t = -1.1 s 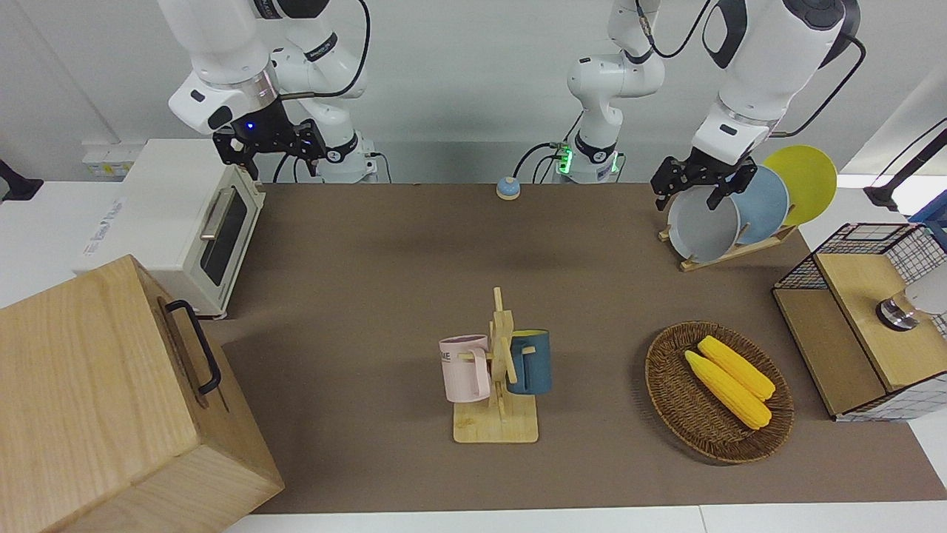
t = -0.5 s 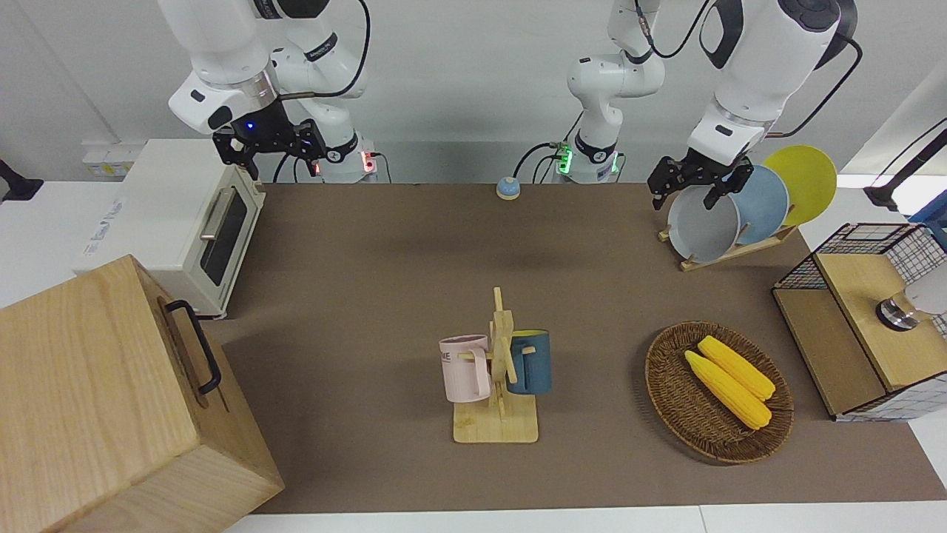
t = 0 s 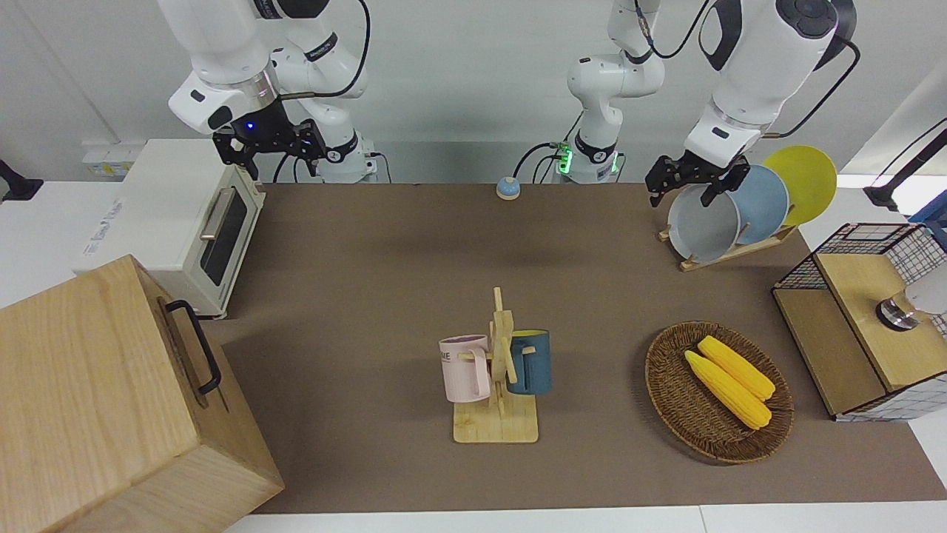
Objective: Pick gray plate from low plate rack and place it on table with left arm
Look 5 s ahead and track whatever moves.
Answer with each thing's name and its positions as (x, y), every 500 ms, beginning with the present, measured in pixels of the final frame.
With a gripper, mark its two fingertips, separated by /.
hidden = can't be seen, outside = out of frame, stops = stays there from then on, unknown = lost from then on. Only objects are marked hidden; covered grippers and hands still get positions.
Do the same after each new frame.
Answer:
gray plate: (703, 224) (703, 224) (703, 224) (703, 224) (703, 224) (703, 224) (703, 224) (704, 223) (713, 213) (700, 202) (666, 204)
robot's left gripper: (656, 204)/(702, 203) (652, 201)/(698, 199) (641, 180)/(685, 178) (673, 184)/(712, 178) (712, 189)/(750, 177) (716, 203)/(753, 190) (714, 207)/(749, 197) (725, 207)/(730, 205) (735, 196)/(740, 195) (737, 179)/(743, 178) (668, 190)/(674, 190)

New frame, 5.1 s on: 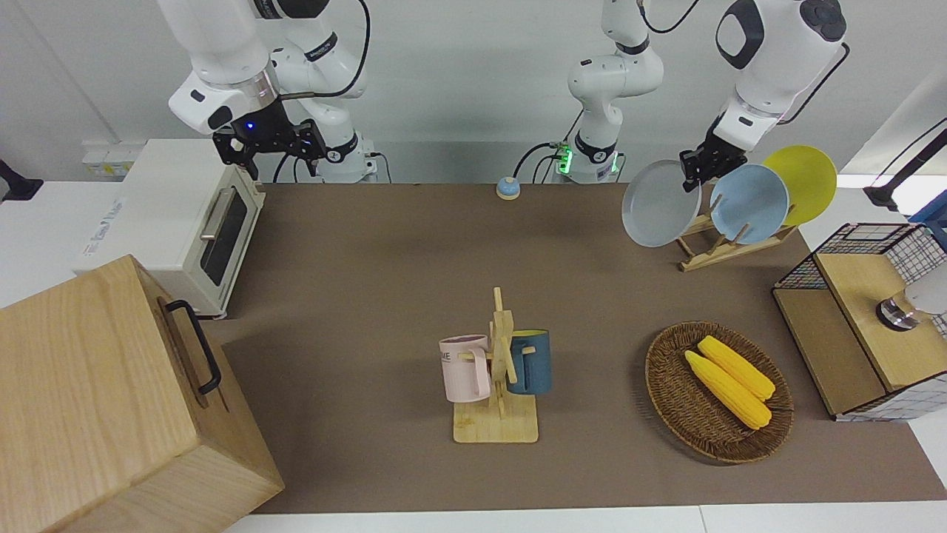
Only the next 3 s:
gray plate: (661, 204) (612, 218) (607, 240) (605, 245) (602, 248) (599, 252) (596, 257)
robot's left gripper: (662, 191)/(667, 191) (637, 209)/(642, 210) (635, 235)/(639, 237) (630, 241)/(636, 244) (626, 239)/(644, 245) (649, 235)/(677, 238) (680, 202)/(724, 203)

